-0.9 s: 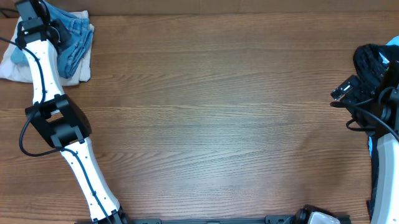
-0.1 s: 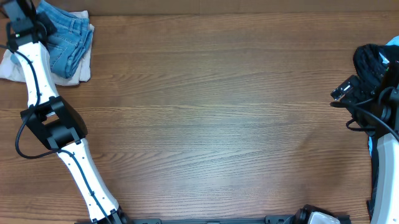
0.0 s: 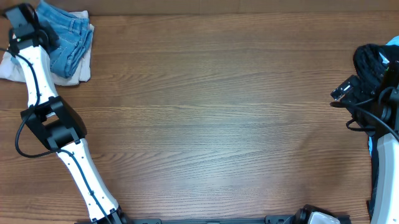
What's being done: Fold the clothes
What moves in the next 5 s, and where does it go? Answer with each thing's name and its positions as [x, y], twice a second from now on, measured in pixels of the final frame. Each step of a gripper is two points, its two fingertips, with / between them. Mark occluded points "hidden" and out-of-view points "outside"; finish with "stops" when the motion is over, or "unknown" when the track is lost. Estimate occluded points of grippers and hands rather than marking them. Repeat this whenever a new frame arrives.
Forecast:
robot's left gripper: [40, 38]/[45, 35] [32, 34]/[47, 25] [26, 14]/outside [46, 39]/[78, 24] stops
robot's right gripper: [338, 90]/[363, 115] [338, 90]/[363, 115] [338, 90]/[363, 115] [338, 90]/[363, 115] [352, 91]/[379, 117] [343, 106]/[375, 125] [331, 126]/[364, 139] [333, 143]/[370, 150] [298, 123]/[334, 121] [290, 122]/[325, 118] [286, 123]/[320, 119]

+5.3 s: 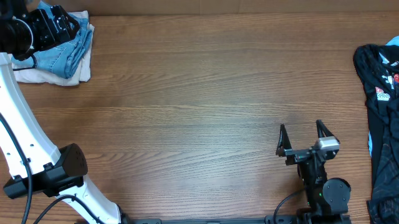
robot's left gripper: [46, 39]/[78, 25] [46, 39]/[78, 25] [46, 39]/[78, 25] [47, 47]/[81, 33] [70, 87]/[112, 83] [96, 119]/[129, 116] [102, 128]/[133, 125] [103, 133]/[134, 130] stops

